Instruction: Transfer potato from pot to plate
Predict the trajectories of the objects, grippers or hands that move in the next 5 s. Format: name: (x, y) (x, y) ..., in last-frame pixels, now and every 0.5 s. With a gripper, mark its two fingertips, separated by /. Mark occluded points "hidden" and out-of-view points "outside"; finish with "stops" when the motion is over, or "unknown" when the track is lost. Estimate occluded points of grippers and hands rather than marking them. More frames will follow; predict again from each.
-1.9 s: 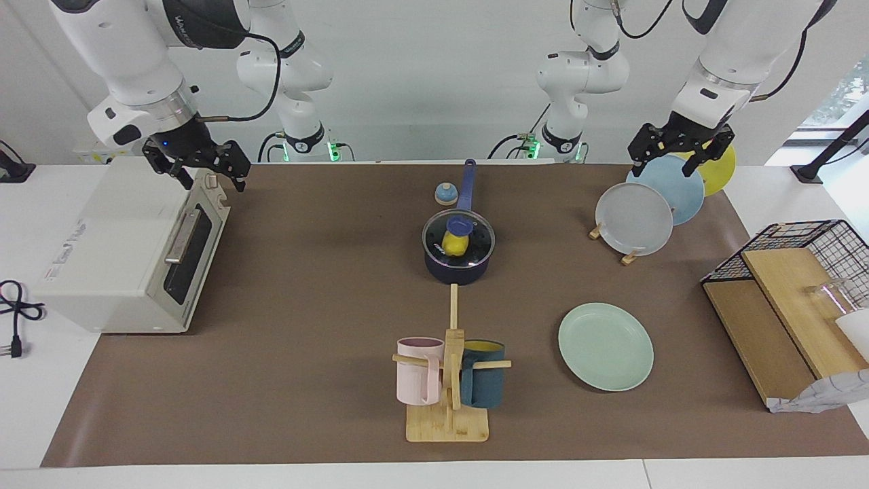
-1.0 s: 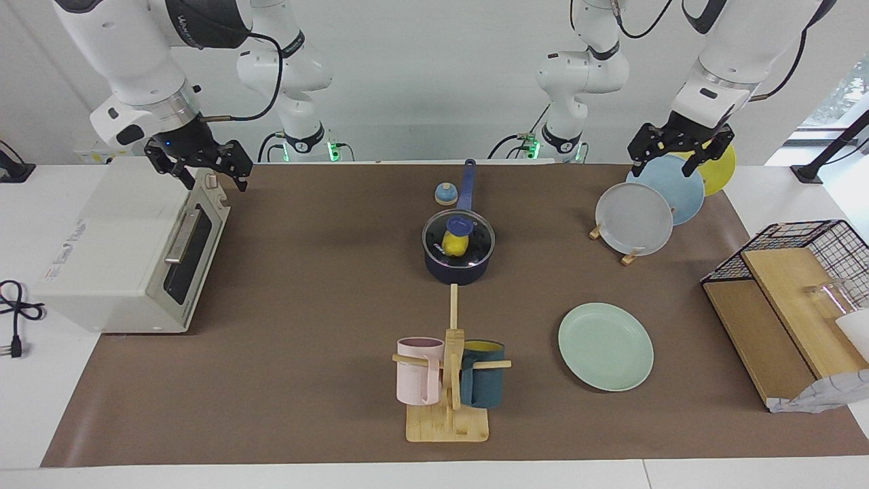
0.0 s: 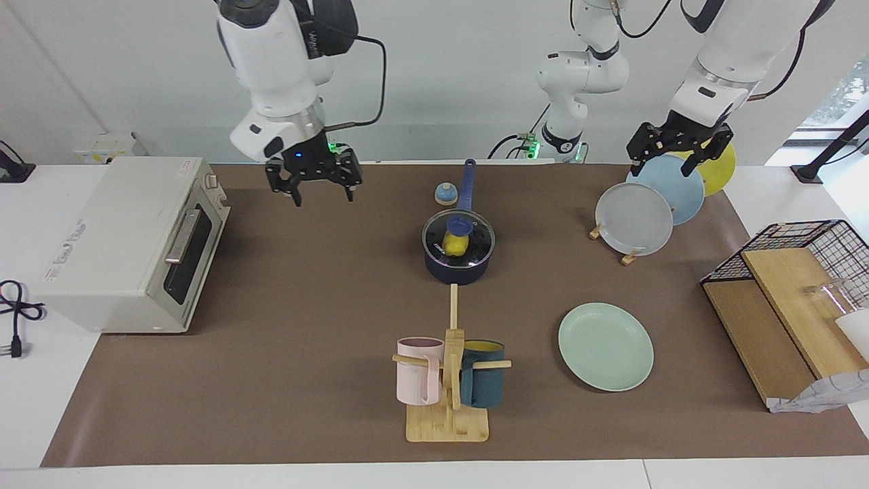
glass lid with blue knob: (459, 238) (459, 238) (459, 238) (459, 238) (437, 243) (409, 251) (324, 275) (291, 285) stops
robot's left gripper: (637, 173)/(684, 173) (638, 175)/(685, 174) (639, 175)/(686, 174) (639, 176)/(687, 175) (639, 176)/(686, 175) (634, 177)/(682, 177) (556, 173)/(602, 174) (456, 211)/(495, 213) (443, 234)/(480, 236) (440, 243)/(475, 244) (438, 242)/(473, 244)
robot's right gripper: (321, 205)/(368, 202) (433, 221)/(474, 218) (444, 232)/(482, 228) (445, 230)/(480, 227) (447, 231)/(473, 229) (405, 236)/(433, 234) (297, 269)/(327, 265) (271, 278)/(298, 274) (277, 273)/(303, 269) (277, 275)/(304, 271) (261, 265)/(302, 259)

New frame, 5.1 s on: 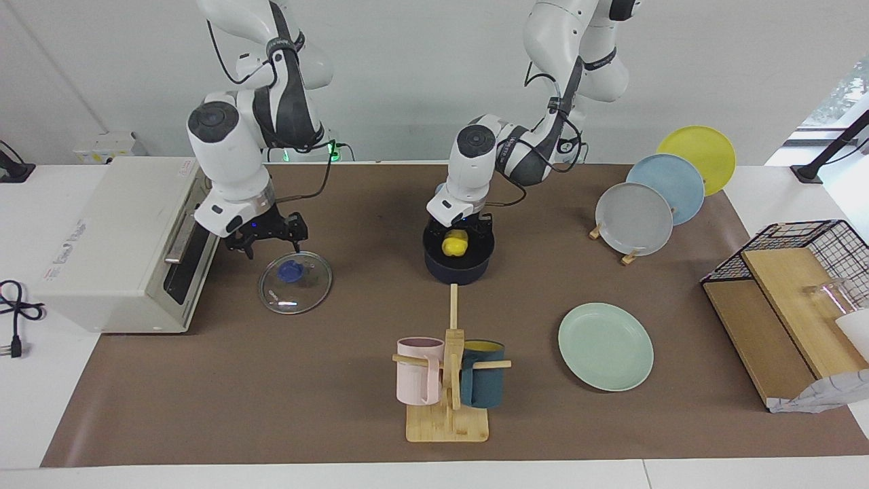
yellow potato: (455, 242) (456, 242) (462, 240) (485, 235) (549, 256) (606, 326) (613, 346) stops
robot's left gripper: (439, 242)/(473, 244) (442, 245)/(469, 246) (445, 245)/(467, 246) (460, 234)/(485, 234) (559, 265)/(587, 264) (603, 337)/(630, 338) (603, 346)/(629, 348) (602, 341)/(642, 344) (645, 277)/(694, 279) (656, 180)/(707, 183) (639, 173)/(686, 173)
robot's right gripper: (254, 256)/(296, 250) (219, 200)/(269, 199) (208, 177)/(259, 178) (203, 173)/(253, 175) (192, 174)/(242, 178) stops

